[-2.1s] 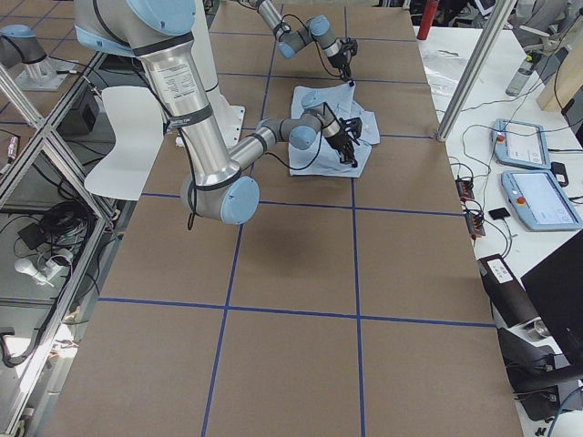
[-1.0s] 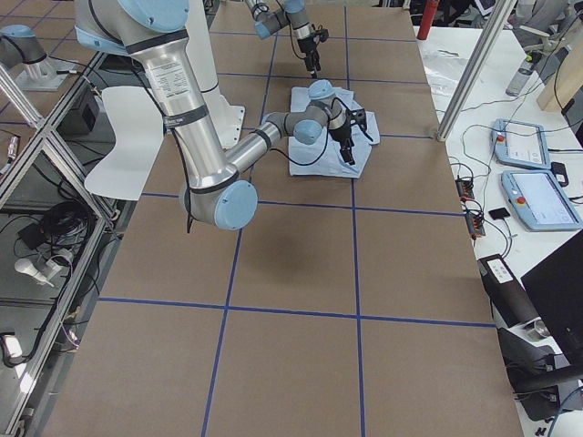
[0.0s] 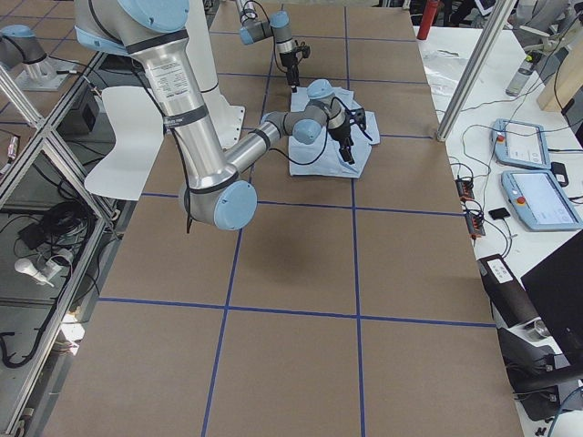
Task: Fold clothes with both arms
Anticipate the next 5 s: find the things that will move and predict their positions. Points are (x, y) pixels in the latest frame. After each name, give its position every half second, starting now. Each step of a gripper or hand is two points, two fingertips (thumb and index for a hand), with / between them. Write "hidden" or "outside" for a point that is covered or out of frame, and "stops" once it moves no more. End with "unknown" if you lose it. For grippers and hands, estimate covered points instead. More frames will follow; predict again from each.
light blue shirt: (331, 132) (331, 131) (331, 130) (331, 128) (340, 117) (349, 110) (356, 110) stops
robot's left gripper: (298, 87)/(295, 93) (297, 91)/(295, 95) (294, 94)/(294, 94) (303, 86)/(303, 86) (342, 69)/(342, 69) (384, 78)/(384, 78) (396, 69)/(396, 72) (386, 59)/(382, 69) stops
robot's right gripper: (352, 147)/(352, 163) (352, 147)/(352, 163) (351, 147)/(352, 163) (349, 145)/(350, 162) (345, 143)/(346, 160) (337, 135)/(336, 152) (335, 127)/(334, 144) (343, 119)/(338, 134) (347, 127)/(342, 138) (352, 130)/(348, 139) (353, 132)/(350, 139)

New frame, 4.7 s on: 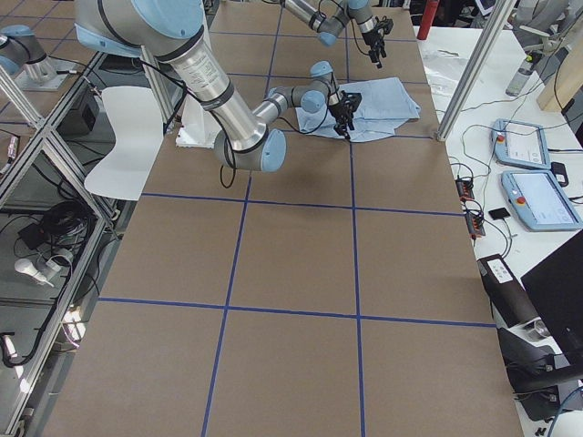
light blue shirt: (360, 109) (359, 111) (358, 112) (354, 116) (345, 127) stops
robot's left gripper: (384, 59)/(379, 69) (384, 59)/(379, 69) (384, 59)/(379, 69) (383, 59)/(379, 69) (383, 59)/(379, 69) (383, 59)/(379, 69) (376, 58)/(369, 67) (373, 51)/(366, 60) stops
robot's right gripper: (352, 131)/(348, 139) (353, 134)/(350, 138) (352, 134)/(352, 134) (341, 140)/(341, 140) (323, 146)/(323, 147) (327, 129)/(324, 138) (337, 115)/(333, 126) (337, 118)/(336, 127) (336, 124)/(335, 132) (335, 129)/(336, 135) (343, 134)/(346, 138)

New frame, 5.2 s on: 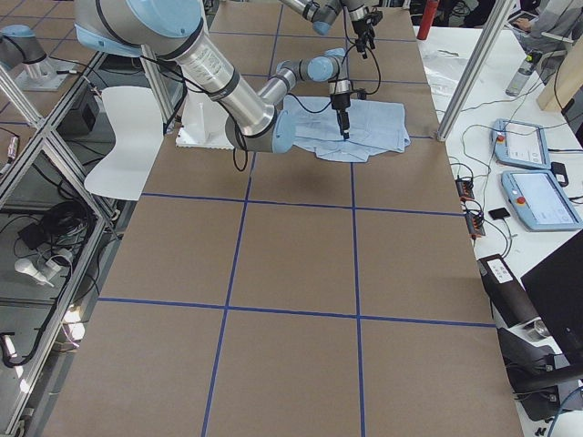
robot's left gripper: (372, 51)/(365, 60) (372, 50)/(365, 58) (358, 53)/(353, 59) (322, 66)/(318, 70) (301, 86)/(301, 89) (293, 97)/(294, 101) (292, 97)/(292, 102) (290, 98)/(291, 102) (289, 99)/(290, 103) stops
robot's right gripper: (342, 140)/(346, 144) (339, 145)/(343, 151) (327, 122)/(329, 134) (322, 118)/(319, 134) (320, 121)/(318, 139) (320, 121)/(317, 139) (319, 122)/(317, 140) (319, 123)/(317, 140) stops

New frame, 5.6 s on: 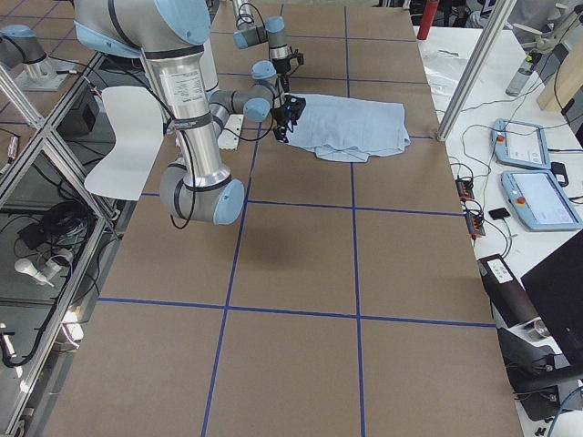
light blue shirt: (344, 127) (344, 127) (344, 127) (344, 127) (344, 127) (343, 126) (342, 126) (324, 125) (302, 124) (305, 124) (308, 124)
robot's left gripper: (288, 101)/(288, 101) (286, 102)/(286, 102) (286, 102)/(286, 102) (286, 101)/(286, 101) (285, 101)/(285, 101) (285, 101)/(285, 101) (284, 97)/(284, 97) (260, 90)/(261, 90) (239, 79)/(239, 79) (247, 72)/(247, 72) (276, 76)/(276, 76)
robot's right gripper: (295, 126)/(288, 142) (285, 128)/(273, 140) (285, 128)/(274, 138) (286, 130)/(274, 139) (287, 130)/(278, 137) (287, 131)/(283, 134) (288, 129)/(287, 129) (269, 119)/(268, 120) (250, 109)/(249, 110) (259, 107)/(258, 108) (279, 102)/(279, 102)

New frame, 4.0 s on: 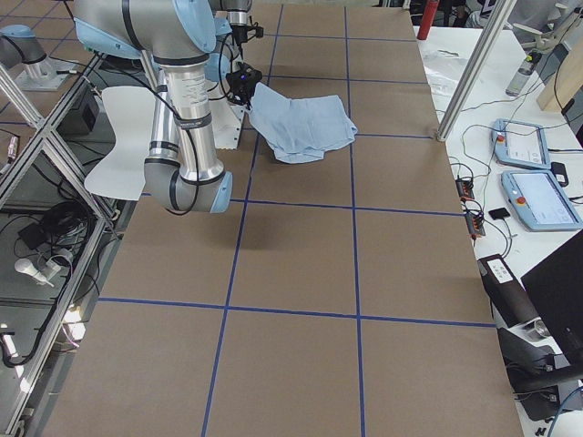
light blue shirt: (302, 124) (305, 124) (308, 124) (312, 125) (315, 124) (318, 123) (322, 123) stops
robot's left gripper: (239, 80)/(239, 80) (245, 73)/(245, 73) (274, 75)/(274, 75) (307, 74)/(307, 74) (325, 83)/(325, 83) (334, 90)/(334, 90) (338, 89)/(339, 89) (343, 90)/(343, 90) (350, 78)/(351, 84) (348, 65)/(346, 75) (347, 65)/(346, 74)
robot's right gripper: (250, 110)/(250, 110) (258, 108)/(257, 108) (277, 102)/(277, 102) (311, 99)/(310, 99) (335, 107)/(334, 108) (341, 117)/(341, 117) (346, 118)/(345, 120) (351, 119)/(349, 122) (351, 113)/(346, 125) (343, 118)/(336, 133) (317, 125)/(310, 140)

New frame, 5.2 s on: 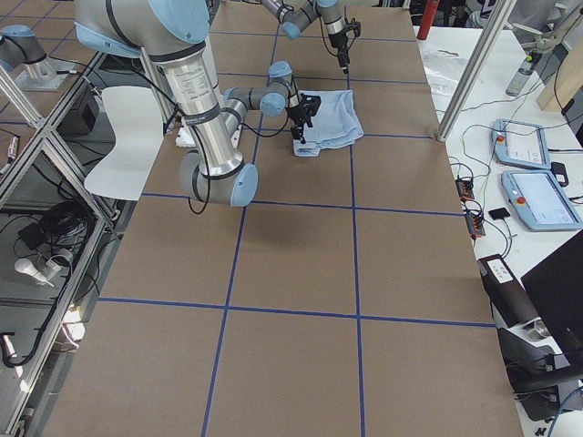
green-handled metal rod: hidden hidden hidden hidden hidden hidden hidden hidden (34, 379) (38, 360) (56, 325)
human hand: outside outside outside outside outside outside outside outside outside (27, 364)/(25, 374) (74, 322)/(64, 329)
robot's left gripper: (347, 65)/(346, 74) (347, 65)/(346, 74) (347, 65)/(346, 74) (340, 60)/(337, 69) (320, 36)/(314, 44) (324, 5)/(316, 15) outside outside outside stops
robot's right gripper: (311, 129)/(304, 143) (304, 135)/(299, 150) (309, 131)/(303, 146) (332, 123)/(330, 139) (350, 164)/(354, 184) (319, 235)/(325, 262) (289, 266)/(290, 296) stops

